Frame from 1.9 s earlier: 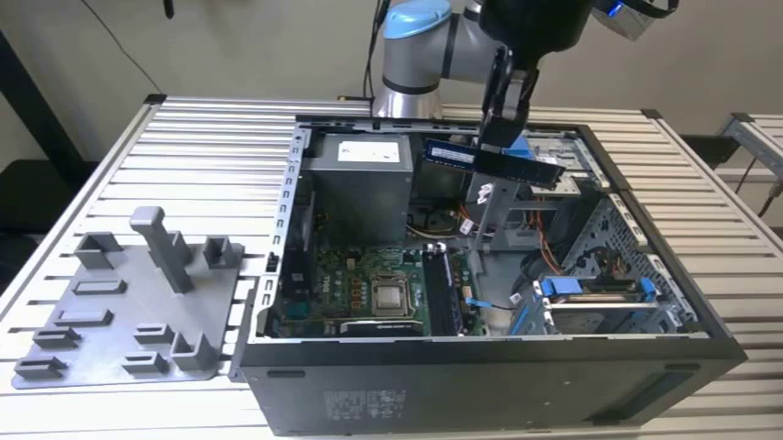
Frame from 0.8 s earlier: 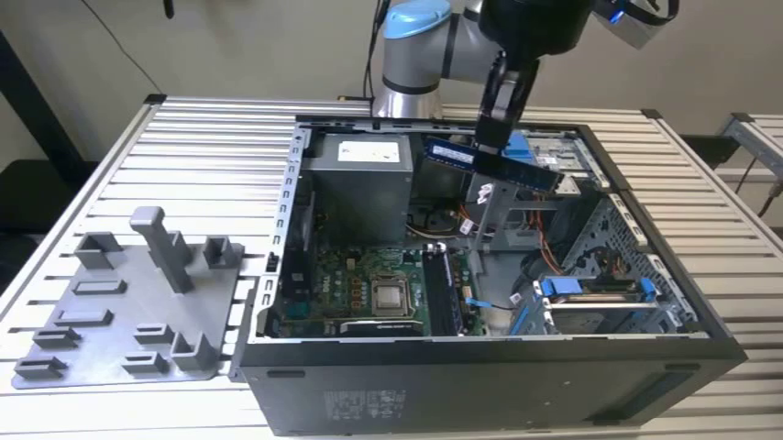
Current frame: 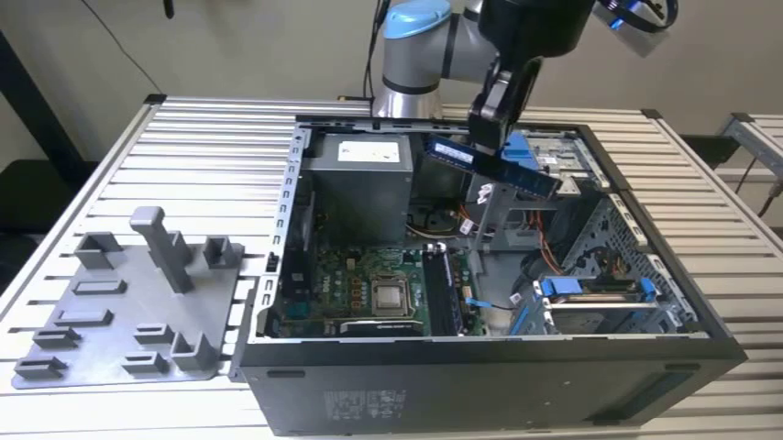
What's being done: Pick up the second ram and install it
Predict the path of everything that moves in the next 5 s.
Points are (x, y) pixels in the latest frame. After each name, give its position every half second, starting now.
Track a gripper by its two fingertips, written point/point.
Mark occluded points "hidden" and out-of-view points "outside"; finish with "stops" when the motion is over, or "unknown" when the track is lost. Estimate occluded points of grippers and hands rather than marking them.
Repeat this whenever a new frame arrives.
RAM stick: (493, 166) (493, 169) (493, 170) (493, 172) (492, 174) (492, 176) (491, 178) (491, 180) (491, 181) stops
gripper: (493, 143)/(492, 146) (493, 144)/(492, 146) (494, 145)/(492, 147) (494, 146)/(492, 148) (494, 147)/(492, 150) (494, 149)/(491, 151) (494, 151)/(491, 153) (494, 152)/(491, 154) (494, 153)/(491, 155) stops

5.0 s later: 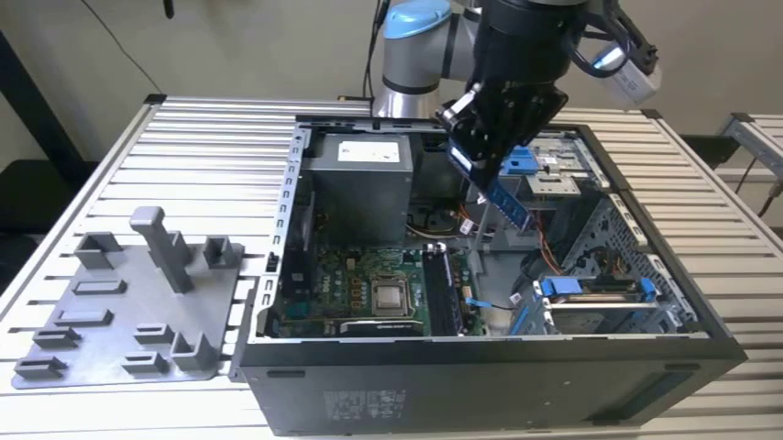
RAM stick: (488, 186) (487, 188) (486, 191) (485, 194) (484, 196) (482, 197) (481, 198) (480, 199) (479, 201) (478, 203) (478, 207)
gripper: (493, 159)/(490, 160) (493, 162)/(489, 163) (493, 164)/(489, 165) (493, 166)/(489, 167) (493, 168)/(489, 168) (492, 169)/(489, 169) (492, 170)/(489, 171) (492, 172)/(488, 172) (492, 173)/(488, 173) stops

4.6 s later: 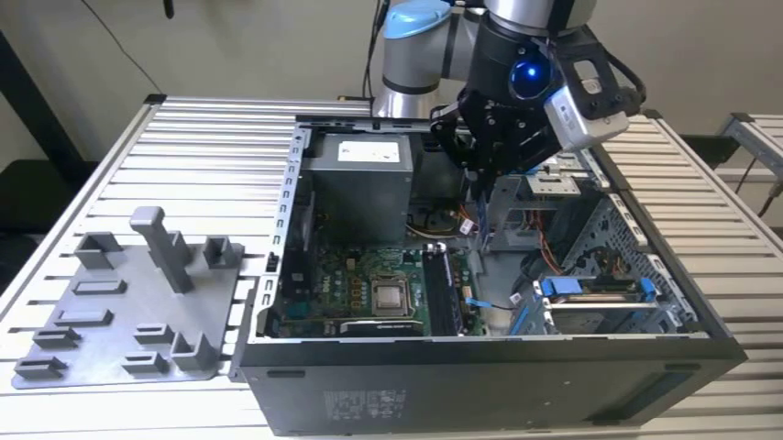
RAM stick: (478, 203) (478, 208) (477, 213) (477, 218) (477, 220) (477, 221) (476, 223) (475, 228) (474, 233) (473, 237) (473, 241)
gripper: (492, 175)/(488, 175) (491, 180)/(487, 180) (489, 184)/(485, 184) (488, 187)/(485, 187) (488, 187)/(485, 187) (488, 187)/(484, 187) (488, 189)/(484, 189) (486, 194)/(483, 194) (485, 198)/(482, 198) stops

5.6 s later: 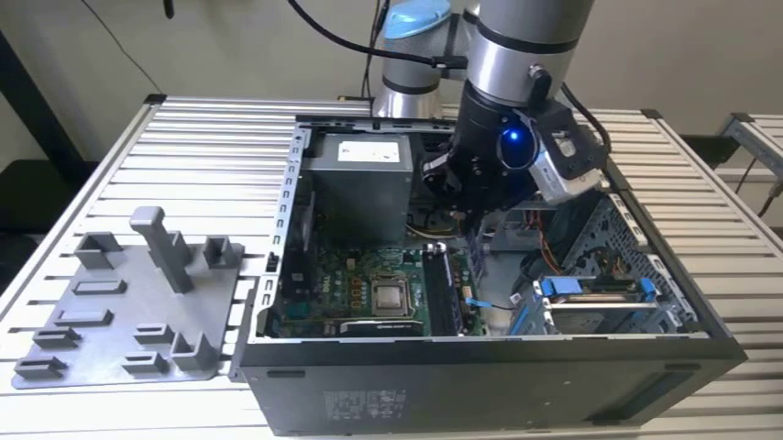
RAM stick: (470, 247) (464, 253) (458, 258) (450, 263) (448, 268) (445, 273) (445, 277) (445, 282) (444, 286) (443, 289) (441, 292)
gripper: (481, 208)/(478, 209) (475, 214)/(471, 214) (467, 219)/(464, 219) (459, 224)/(456, 224) (455, 229)/(452, 229) (455, 234)/(451, 234) (455, 238)/(451, 239) (454, 243)/(451, 243) (453, 247)/(450, 247) (450, 251)/(447, 251) (447, 255)/(444, 255)

